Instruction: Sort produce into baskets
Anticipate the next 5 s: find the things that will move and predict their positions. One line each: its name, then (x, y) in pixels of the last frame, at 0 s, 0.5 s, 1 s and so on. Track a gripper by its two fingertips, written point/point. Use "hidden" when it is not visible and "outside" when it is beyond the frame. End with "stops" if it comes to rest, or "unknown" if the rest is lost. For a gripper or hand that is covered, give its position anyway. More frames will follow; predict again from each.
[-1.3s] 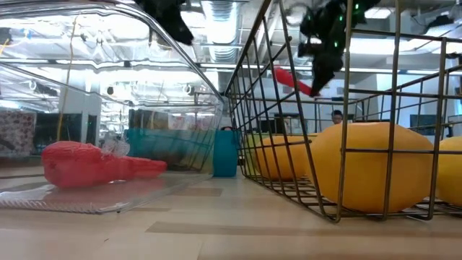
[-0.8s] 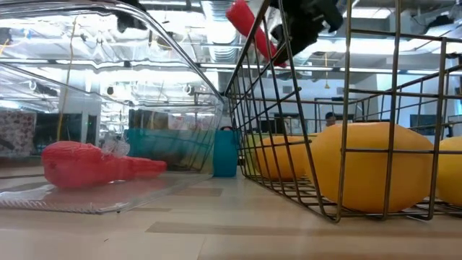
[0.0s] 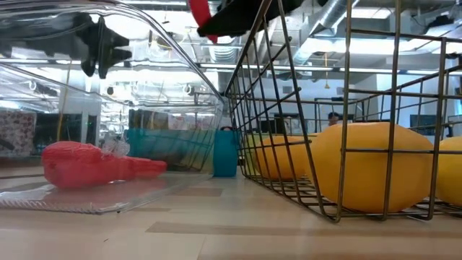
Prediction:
orange toy carrot: (202, 12) (180, 67) (159, 122) (151, 145) (152, 147) stops
robot's left gripper: (130, 53)/(128, 42) (133, 65)/(130, 55) (134, 66)/(132, 57) (134, 76)/(132, 70) (134, 80)/(132, 75) (134, 80)/(132, 75) (134, 81)/(132, 75) (132, 96)/(131, 91) (132, 94)/(131, 89) (129, 78)/(128, 72) (129, 78)/(128, 72)
robot's right gripper: (207, 38)/(203, 41) (186, 52)/(183, 55) (186, 46)/(181, 55) (220, 6)/(216, 18) (289, 54)/(287, 62) (323, 84)/(321, 93) (338, 108)/(339, 116) (349, 137)/(351, 143) (351, 127)/(349, 133) (357, 93)/(350, 101) (361, 70)/(353, 79)

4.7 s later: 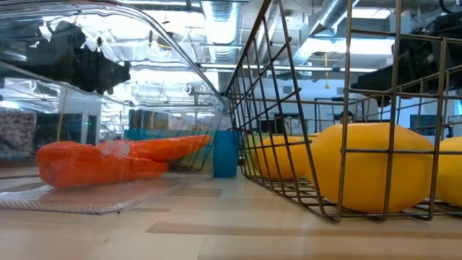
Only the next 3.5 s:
robot's left gripper: (129, 78)/(128, 72) (129, 77)/(128, 71) (128, 70)/(122, 63) (128, 70)/(122, 63) (128, 70)/(122, 63) (128, 70)/(122, 63) (128, 71)/(122, 63) (129, 75)/(123, 68)
robot's right gripper: (358, 82)/(351, 91) (362, 65)/(354, 74) (372, 58)/(359, 68) stops

